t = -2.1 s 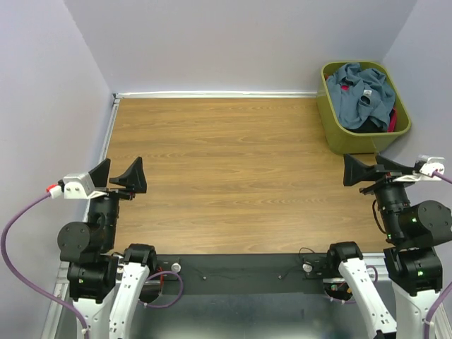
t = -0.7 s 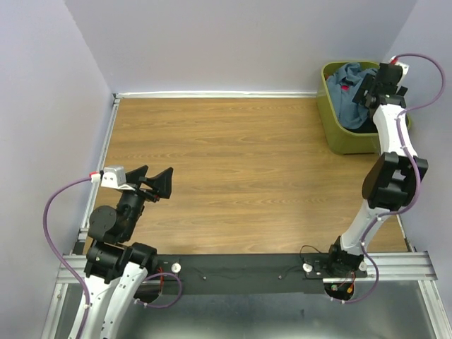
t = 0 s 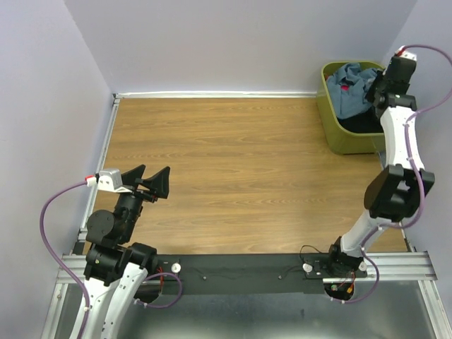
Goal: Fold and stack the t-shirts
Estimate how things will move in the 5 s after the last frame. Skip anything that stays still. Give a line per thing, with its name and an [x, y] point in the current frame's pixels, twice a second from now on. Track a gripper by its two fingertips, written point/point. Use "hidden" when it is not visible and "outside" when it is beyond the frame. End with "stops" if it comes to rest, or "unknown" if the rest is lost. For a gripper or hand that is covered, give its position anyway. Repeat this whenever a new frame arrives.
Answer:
blue-grey t-shirt: [358, 90] [326, 97] [256, 142] [218, 171] [218, 171] [217, 170] [213, 159] [209, 148] stops
robot's left gripper: [145, 165]/[168, 166] [146, 164]/[169, 164] [139, 159]/[163, 159] [152, 159]/[174, 155] [158, 167]/[178, 157] [158, 169]/[178, 158] [157, 170]/[177, 160] [166, 175]/[186, 166] [169, 188]/[188, 178] [168, 196]/[184, 185] [167, 191]/[182, 181]
robot's right gripper: [373, 93]/[373, 93] [308, 75]/[308, 75] [175, 147]/[183, 144] [228, 139]/[245, 134] [225, 192]/[238, 180] [231, 190]/[232, 190] [220, 107]/[220, 107] [235, 121]/[253, 114] [241, 163]/[255, 157] [240, 164]/[254, 158] [242, 168]/[256, 163]

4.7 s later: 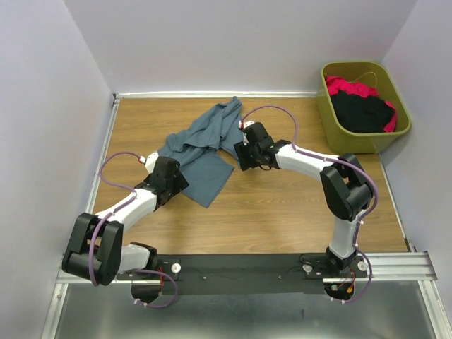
blue-grey t-shirt: [208, 150] [208, 150] [206, 150] [201, 150] [198, 150] [199, 149] [210, 152] [217, 157] [220, 161] [223, 160] [230, 157]
robot's left gripper: [168, 193]/[184, 183] [166, 188]/[180, 178] [166, 182]/[166, 182] [158, 177]/[158, 177] [154, 177]/[154, 177] [153, 178]/[153, 178] [151, 178]/[151, 178] [150, 178]/[150, 178] [140, 173]/[159, 162] [148, 174]/[167, 165] [149, 175]/[168, 166]
robot's right gripper: [240, 165]/[254, 160] [242, 169]/[256, 164] [245, 167]/[260, 162] [230, 155]/[244, 149] [232, 156]/[237, 154] [254, 130]/[254, 130] [291, 134]/[291, 134] [298, 170]/[307, 173] [254, 167]/[266, 163] [238, 160]/[247, 158] [273, 125]/[273, 125]

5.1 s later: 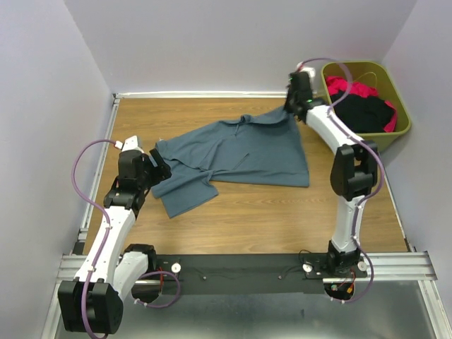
blue-grey t-shirt: [232, 157] [232, 158] [232, 158] [232, 158] [226, 156] [220, 153] [220, 155] [220, 155] [220, 156] [220, 161] [221, 168]
robot's left gripper: [150, 175]/[169, 166] [160, 174]/[175, 168] [175, 165]/[189, 160] [180, 163]/[190, 159] [184, 145]/[184, 145] [176, 96]/[176, 96] [156, 84]/[170, 74] [182, 153]/[200, 148] [146, 161]/[163, 151] [142, 162]/[159, 153] [144, 165]/[162, 157]
robot's right gripper: [287, 105]/[290, 106] [268, 132]/[278, 133] [260, 168]/[269, 168] [262, 171]/[272, 171] [265, 177]/[275, 176] [265, 177]/[275, 177] [268, 175]/[280, 174] [253, 167]/[264, 165] [209, 188]/[218, 183] [205, 202]/[205, 202] [202, 228]/[210, 224]

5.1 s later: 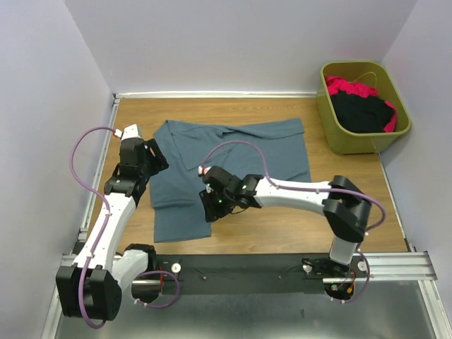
blue-grey t-shirt: [221, 170] [221, 170] [221, 170] [223, 171] [225, 172] [227, 173] [227, 172] [227, 167] [227, 155] stops
robot's left gripper: [147, 166]/[165, 158] [161, 166]/[179, 161] [159, 166]/[177, 162] [158, 164]/[177, 161] [157, 164]/[175, 160] [159, 167]/[177, 163] [166, 163]/[183, 158] [172, 151]/[187, 145] [170, 134]/[185, 127] [161, 177]/[178, 169] [164, 199]/[179, 192]
robot's right gripper: [207, 219]/[214, 215] [278, 169]/[289, 171] [286, 171]/[297, 175] [295, 182]/[295, 182] [304, 191]/[304, 191] [296, 193]/[309, 199] [287, 173]/[300, 177] [285, 153]/[298, 155] [283, 143]/[299, 146] [294, 158]/[314, 164] [296, 167]/[316, 172]

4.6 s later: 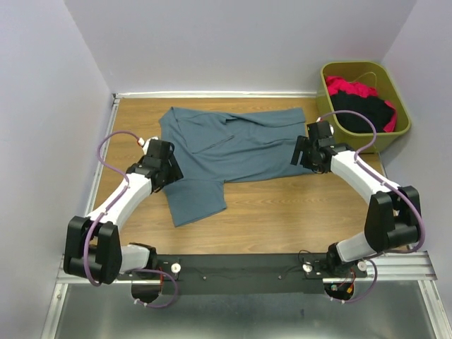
blue-grey t-shirt: [227, 155] [227, 155] [227, 155] [227, 155] [227, 156] [227, 156] [224, 138] [219, 109] [206, 114] [212, 158] [230, 187]
robot's left gripper: [161, 184]/[179, 176] [164, 200]/[179, 193] [170, 201]/[176, 198] [174, 200]/[174, 200] [172, 197]/[172, 197] [171, 197]/[171, 197] [168, 192]/[168, 192] [131, 93]/[131, 93] [42, 70]/[42, 70] [56, 69]/[56, 69] [160, 120]/[160, 120]
robot's right gripper: [294, 162]/[315, 168] [296, 168]/[316, 173] [296, 167]/[317, 173] [303, 169]/[320, 176] [305, 172]/[318, 179] [307, 177]/[317, 183] [312, 178]/[312, 178] [323, 97]/[323, 97] [369, 61]/[369, 61] [368, 80]/[368, 80] [317, 128]/[317, 128]

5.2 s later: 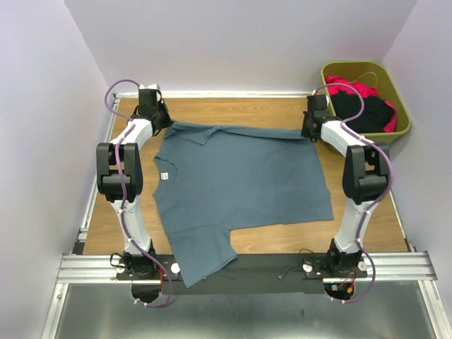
robot's left gripper: [170, 121]/[170, 121] [172, 115]/[172, 115] [169, 122]/[169, 122] [168, 131]/[168, 131] [170, 148]/[170, 148] [172, 164]/[172, 164] [174, 169]/[174, 169] [174, 167]/[174, 167] [173, 167]/[173, 167] [175, 177]/[175, 177] [173, 159]/[173, 159]
robot's right gripper: [308, 133]/[308, 133] [309, 123]/[309, 123] [313, 118]/[313, 118] [314, 123]/[314, 123] [317, 133]/[317, 133] [317, 150]/[317, 150] [316, 149]/[318, 150] [308, 138]/[322, 143] [290, 149]/[303, 152] [266, 159]/[278, 160] [232, 173]/[242, 169]

